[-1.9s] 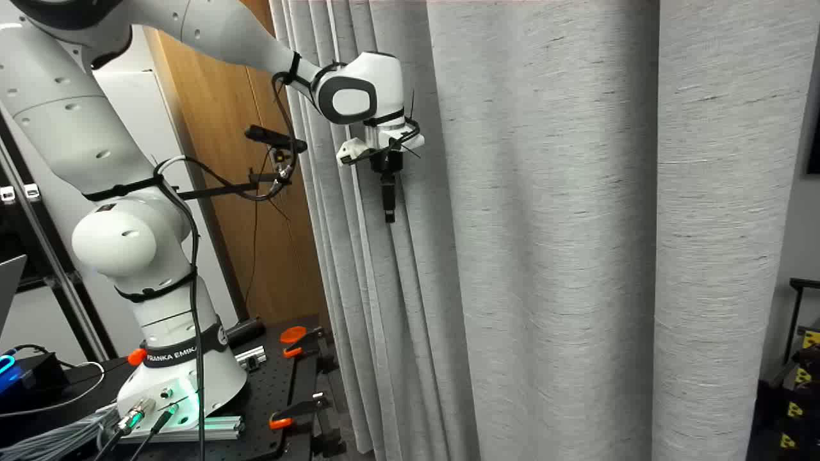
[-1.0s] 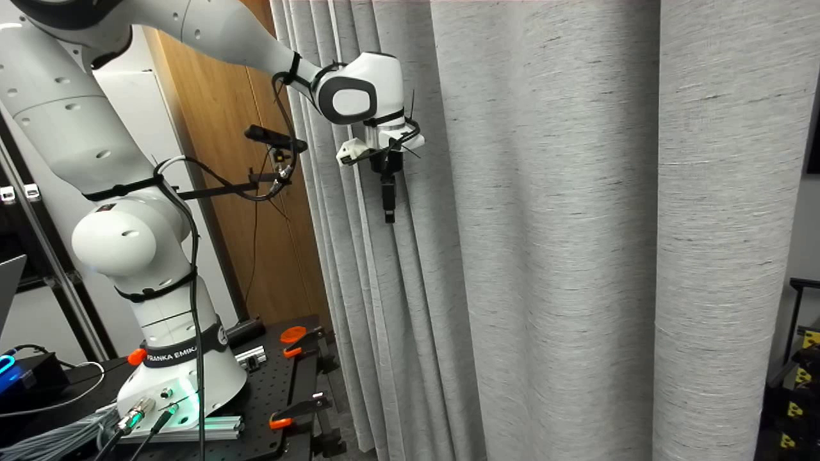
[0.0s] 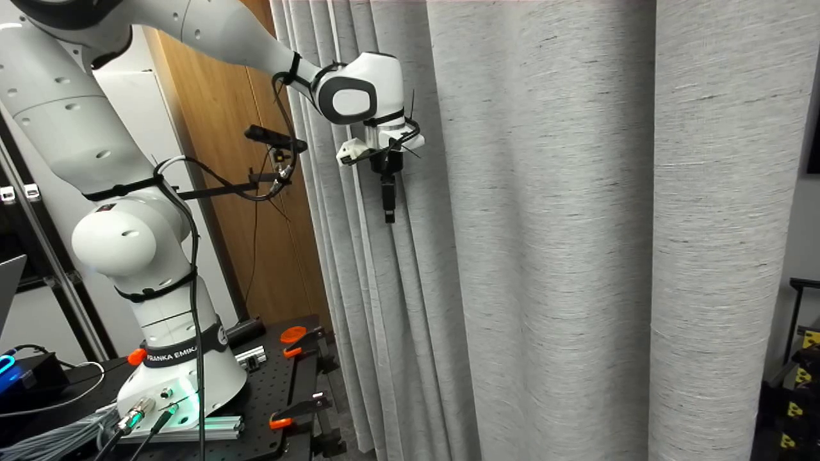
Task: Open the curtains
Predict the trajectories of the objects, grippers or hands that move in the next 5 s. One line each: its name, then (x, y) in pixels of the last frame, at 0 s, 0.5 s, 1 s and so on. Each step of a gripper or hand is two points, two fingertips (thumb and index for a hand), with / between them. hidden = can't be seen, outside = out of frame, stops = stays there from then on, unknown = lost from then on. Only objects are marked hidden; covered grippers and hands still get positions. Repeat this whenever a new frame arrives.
black robot gripper: (391, 209)/(389, 222) (399, 201)/(400, 214) (410, 189)/(411, 202) (411, 188)/(413, 201) (413, 186)/(413, 200) (415, 184)/(413, 198) (415, 183)/(413, 197) (420, 184)/(416, 198) (451, 170)/(442, 187) (473, 159)/(462, 176) (495, 147)/(482, 165)

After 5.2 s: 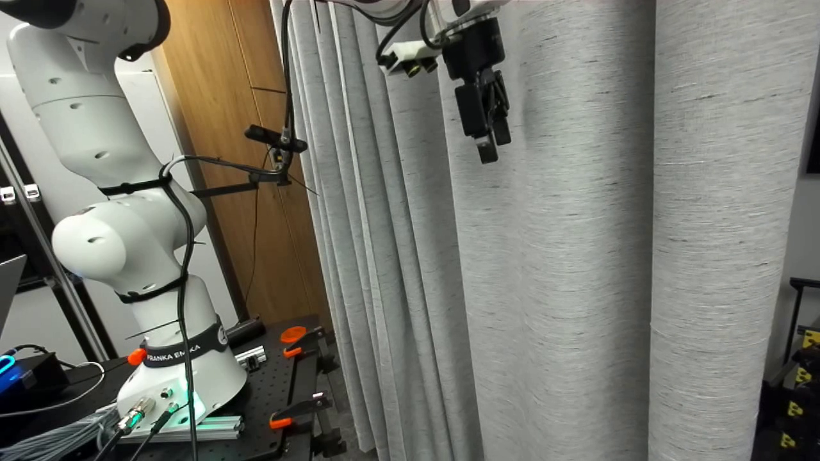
grey curtain: (548, 223) (548, 223) (547, 223) (547, 223) (548, 223) (553, 223) (564, 225) (564, 225) (553, 224) (504, 223) (463, 223)
black robot gripper: (504, 142)/(489, 160) (555, 130)/(557, 144) (606, 123)/(631, 130) (636, 124)/(699, 120) (640, 103)/(726, 92) (674, 67)/(775, 40) (725, 25)/(816, 0) (745, 1)/(800, 2) (728, 13)/(755, 17) (612, 52)/(630, 55) (529, 66)/(542, 67)

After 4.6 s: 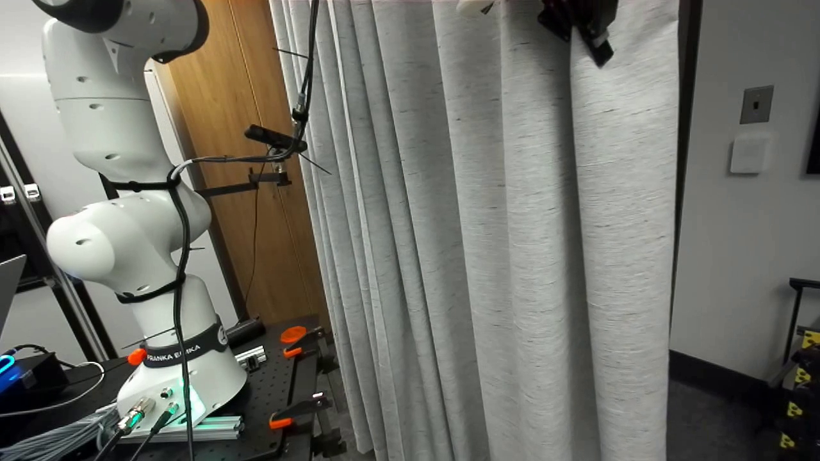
grey curtain: (495, 223) (455, 224) (421, 224) (408, 225) (404, 227) (403, 227) (402, 227) (398, 226) stops
black robot gripper: (589, 60)/(605, 63) (514, 67)/(526, 69) (450, 72)/(460, 73) (422, 75)/(431, 76) (400, 79)/(408, 80) (384, 81)/(391, 82) (370, 85)/(376, 86) (357, 87)/(363, 88) (346, 86)/(352, 87) stops

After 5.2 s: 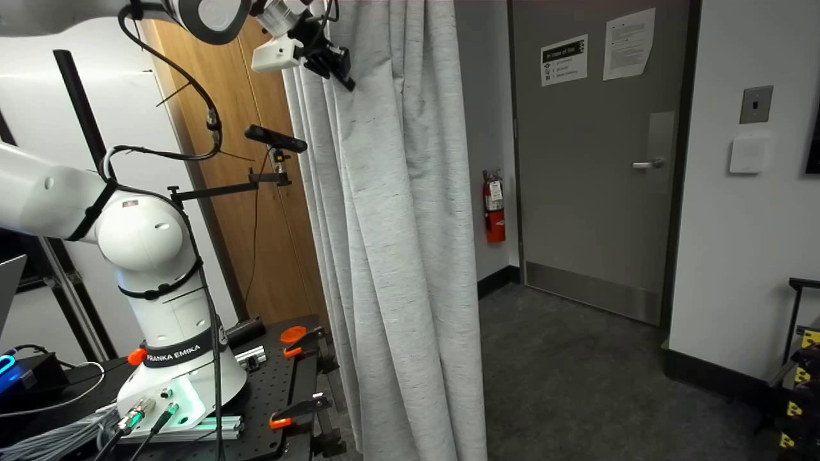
grey curtain: (396, 225) (402, 226) (415, 224) (463, 225) (457, 224) (451, 224) (446, 223) (448, 223) (460, 224) (478, 225) (483, 225)
black robot gripper: (346, 88)/(352, 90) (351, 98)/(360, 98) (345, 195)/(361, 193) (341, 238)/(369, 236) (356, 236)/(384, 235) (371, 235)/(398, 234) (392, 228)/(420, 228) (446, 191)/(481, 188) (488, 155)/(533, 149) (494, 120)/(542, 105) (501, 85)/(551, 65)

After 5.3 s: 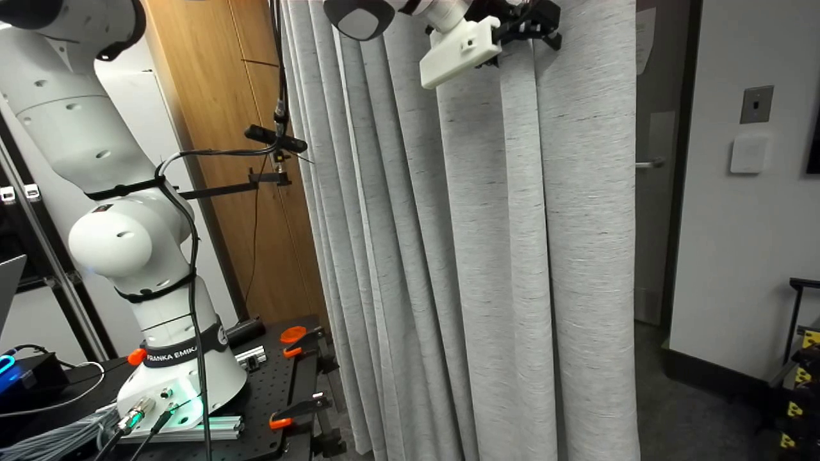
grey curtain: (477, 224) (477, 224) (472, 224) (468, 224) (466, 225) (451, 224) (437, 224) (434, 223) (432, 222) (422, 222) (413, 221)
black robot gripper: (506, 68)/(557, 47) (510, 55)/(557, 35) (519, 71)/(533, 70) (490, 99)/(497, 100) (449, 105)/(455, 106) (417, 105)/(423, 106) (405, 104)/(410, 105) (400, 103)/(405, 104) (382, 104)/(387, 105) (369, 105)/(374, 106) (357, 106)/(362, 108)
human hand: outside outside outside outside outside outside outside (7, 194)/(14, 189) (12, 205)/(27, 199) stops

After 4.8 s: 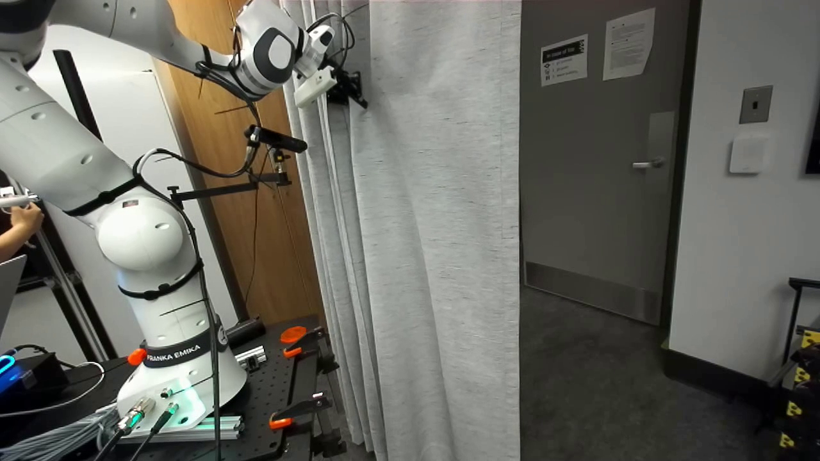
grey curtain: (416, 222) (408, 221) (400, 220) (389, 221) (398, 220) (414, 219) (426, 221) (438, 223) stops
black robot gripper: (361, 105)/(366, 106) (351, 108)/(356, 109) (341, 111)/(345, 113) (336, 112)/(339, 113) (345, 113)/(349, 115) (363, 122)/(369, 123) (372, 158)/(383, 154) (381, 194)/(398, 186) (391, 218)/(413, 209) (407, 215)/(431, 208) (419, 207)/(442, 201)
human hand: (17, 209)/(32, 204) (12, 207)/(27, 202) (6, 206)/(22, 200) (18, 200)/(36, 196) (15, 196)/(33, 194) (13, 190)/(26, 190) outside outside outside outside outside

